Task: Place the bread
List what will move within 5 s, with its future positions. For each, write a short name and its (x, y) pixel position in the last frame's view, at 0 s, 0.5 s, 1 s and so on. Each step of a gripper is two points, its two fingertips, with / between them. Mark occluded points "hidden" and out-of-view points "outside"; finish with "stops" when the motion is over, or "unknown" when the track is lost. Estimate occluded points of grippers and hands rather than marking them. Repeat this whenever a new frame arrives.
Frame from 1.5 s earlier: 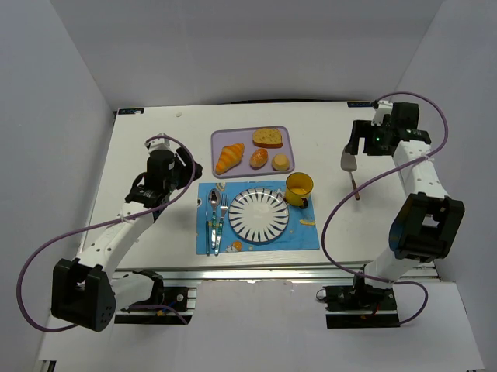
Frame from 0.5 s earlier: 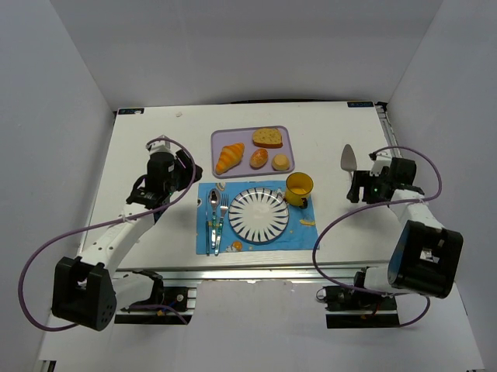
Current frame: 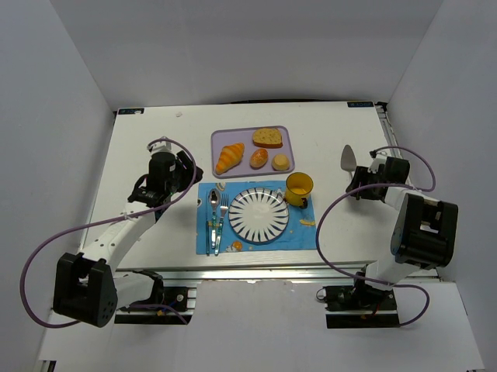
metal cake server with wooden handle: (350, 169) (350, 169) (350, 168) (341, 166) (317, 131) (315, 146) stops
robot's left gripper: (187, 177)/(201, 169) (187, 177)/(201, 169) (187, 177)/(201, 169) (186, 177)/(201, 169) (193, 174)/(208, 168) (201, 161)/(209, 159) (201, 157)/(209, 155) (204, 157)/(211, 155) (208, 155)/(214, 153) stops
robot's right gripper: (347, 189)/(359, 191) (345, 191)/(355, 192) (348, 191)/(353, 191) (348, 185)/(351, 185) (337, 147)/(339, 144) stops

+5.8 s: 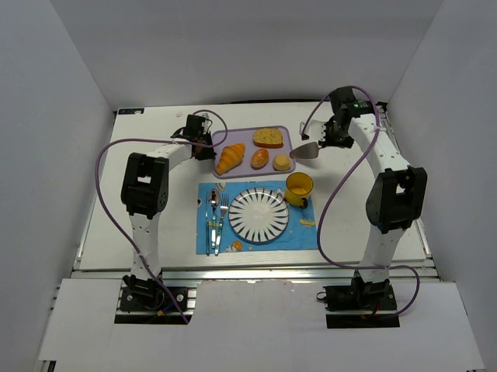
small round bun: (281, 162) (276, 163) (269, 163) (265, 164) (263, 167) (264, 168) (266, 167) (263, 162) (263, 156) (258, 162) (255, 182)
metal cake server with wooden handle: (315, 149) (307, 154) (299, 158) (293, 162) (288, 166) (289, 168) (293, 167) (289, 165) (290, 157) (284, 160) (278, 165)
robot's right gripper: (342, 147)/(342, 144) (339, 152)/(339, 148) (334, 155)/(334, 152) (327, 160)/(326, 157) (319, 162)/(319, 159) (312, 169)/(312, 167) (318, 169)/(317, 167) (315, 170)/(315, 168) (314, 166)/(314, 163) (315, 159)/(315, 156) (308, 159)/(307, 156)

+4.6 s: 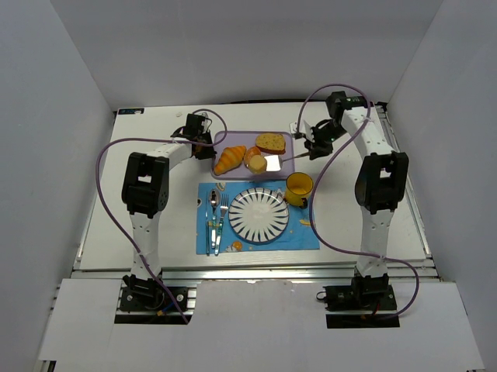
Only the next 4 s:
small round bun: (257, 164) (256, 187) (262, 221) (266, 231) stops
metal cake server with wooden handle: (283, 160) (278, 166) (273, 167) (281, 162) (302, 152) (322, 148) (338, 154) (344, 160) (349, 167)
robot's left gripper: (212, 155)/(214, 155) (212, 155)/(214, 155) (212, 155)/(214, 154) (212, 155)/(214, 154) (210, 154)/(214, 153) (205, 153)/(215, 150) (189, 129)/(210, 122) (178, 154)/(200, 143) (169, 163)/(191, 151)
robot's right gripper: (309, 159)/(309, 156) (302, 163)/(301, 160) (301, 163)/(300, 160) (301, 157)/(301, 154) (324, 157)/(326, 154) (340, 163)/(343, 162) (351, 184)/(355, 184) (345, 183)/(368, 184) (356, 145)/(382, 140)

